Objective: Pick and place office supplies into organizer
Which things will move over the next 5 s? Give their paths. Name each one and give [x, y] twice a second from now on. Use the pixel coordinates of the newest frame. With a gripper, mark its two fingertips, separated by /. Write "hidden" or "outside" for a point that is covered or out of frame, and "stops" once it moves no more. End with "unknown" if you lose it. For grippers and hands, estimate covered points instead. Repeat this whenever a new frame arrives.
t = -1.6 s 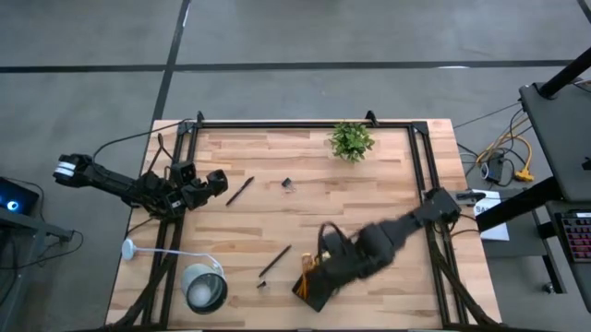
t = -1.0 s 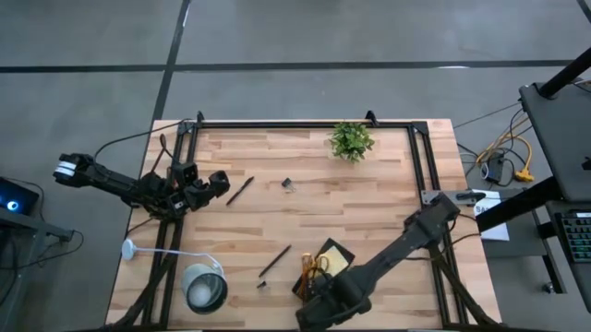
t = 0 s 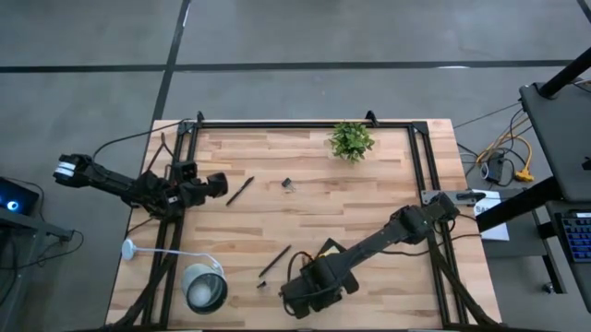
robot's left gripper: [224, 184]/[212, 188] [220, 182]/[207, 186] [220, 182]/[208, 187] [220, 184]/[207, 189] [217, 188]/[202, 190] [212, 183]/[197, 185] [206, 174]/[191, 176] [202, 169]/[186, 171] [197, 164]/[182, 166] [197, 162]/[182, 164] [195, 159]/[179, 162]
robot's right gripper: [326, 308]/[329, 307] [319, 303]/[325, 301] [318, 304]/[330, 298] [308, 280]/[321, 275] [289, 218]/[300, 211] [283, 184]/[294, 177] [283, 190]/[292, 179] stops

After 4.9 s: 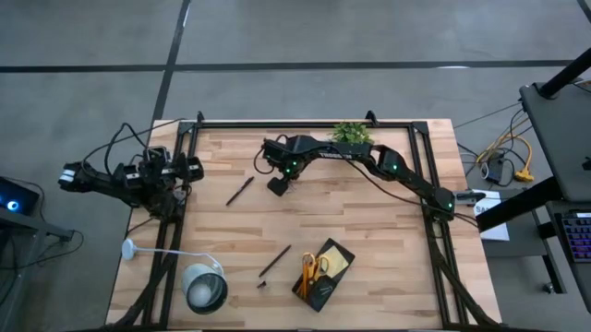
robot's left gripper: [195, 159]/[179, 162] [195, 159]/[179, 162] [190, 156]/[174, 158] [189, 156]/[173, 158] [189, 156]/[172, 158] [187, 161]/[170, 163] [185, 165]/[168, 168] stops

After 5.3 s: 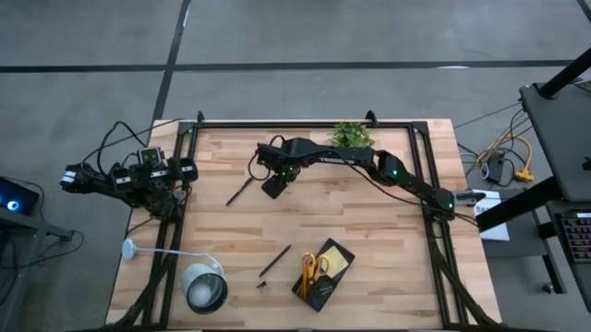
robot's right gripper: [280, 185]/[285, 180] [276, 193]/[281, 188] [284, 208]/[290, 203] [303, 245]/[309, 239] [323, 282]/[331, 276] [326, 312]/[334, 306] [326, 297]/[332, 290] [324, 297]/[331, 289] [325, 297]/[333, 288] [317, 303]/[323, 292] [291, 269]/[295, 261]

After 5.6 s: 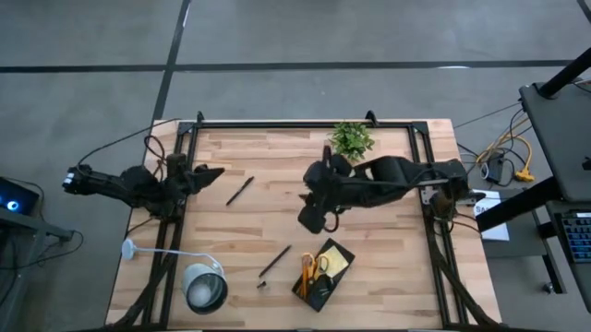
black pen: [240, 191] [240, 191] [240, 191] [240, 191] [240, 191] [240, 191] [240, 191] [241, 191] [242, 191] [243, 191] [254, 181]
robot's left gripper: [230, 174]/[226, 178] [228, 159]/[231, 161] [248, 194]/[254, 199] [235, 196]/[244, 201] [238, 191]/[247, 196] [237, 185]/[246, 190] [238, 186]/[247, 191] [236, 190]/[244, 195] [239, 190]/[243, 193] [244, 189]/[245, 190] [255, 179]/[256, 179]
robot's right gripper: [301, 197]/[306, 188] [323, 190]/[327, 182] [336, 175]/[342, 167] [333, 182]/[339, 175] [332, 191]/[338, 183] [329, 191]/[335, 184] [325, 189]/[331, 181] [323, 187]/[329, 180] stops

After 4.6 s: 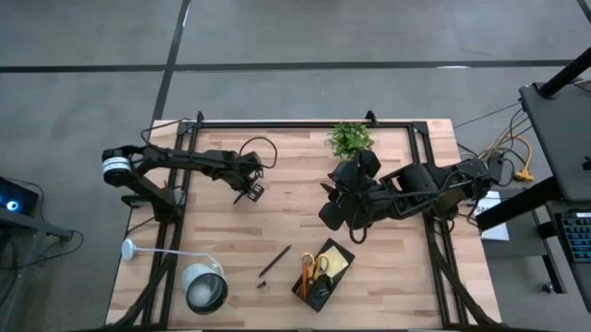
black pen: [247, 188] [256, 179] [268, 168] [277, 173] [275, 185] [272, 190] [272, 192] [272, 194] [272, 193] [279, 209] [290, 237]
robot's left gripper: [248, 187]/[248, 187] [257, 177]/[257, 177] [268, 165]/[269, 166] [279, 172]/[279, 173] [276, 186]/[276, 187] [273, 190]/[273, 191] [274, 191]/[273, 192] [273, 193]/[273, 194] [274, 194]/[273, 194] [274, 193]/[272, 198] [262, 166]/[260, 173]
robot's right gripper: [322, 184]/[328, 177] [324, 184]/[329, 176] [323, 183]/[328, 177] [311, 184]/[313, 179] [287, 198]/[294, 191] [277, 185]/[287, 179] [272, 178]/[282, 174] [266, 180]/[275, 176] [270, 174]/[272, 173] [292, 169]/[293, 168] [309, 212]/[311, 211]

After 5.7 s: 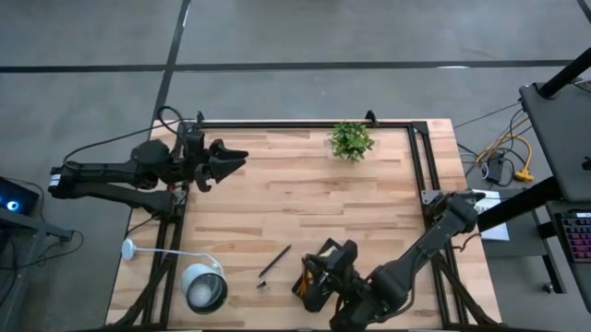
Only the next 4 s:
robot's left gripper: [248, 153]/[245, 160] [249, 155]/[246, 162] [256, 160]/[254, 167] [262, 163]/[261, 170] [264, 172]/[261, 178] [265, 210]/[261, 218] [268, 252]/[262, 264] [264, 265]/[259, 276] [267, 275]/[262, 287]
robot's right gripper: [303, 257]/[304, 255] [302, 263]/[303, 261] [300, 270]/[301, 269] [298, 276]/[304, 271] [288, 281]/[296, 272] [307, 230]/[318, 220] [324, 209]/[335, 200] [323, 215]/[334, 206] [324, 215]/[335, 207]

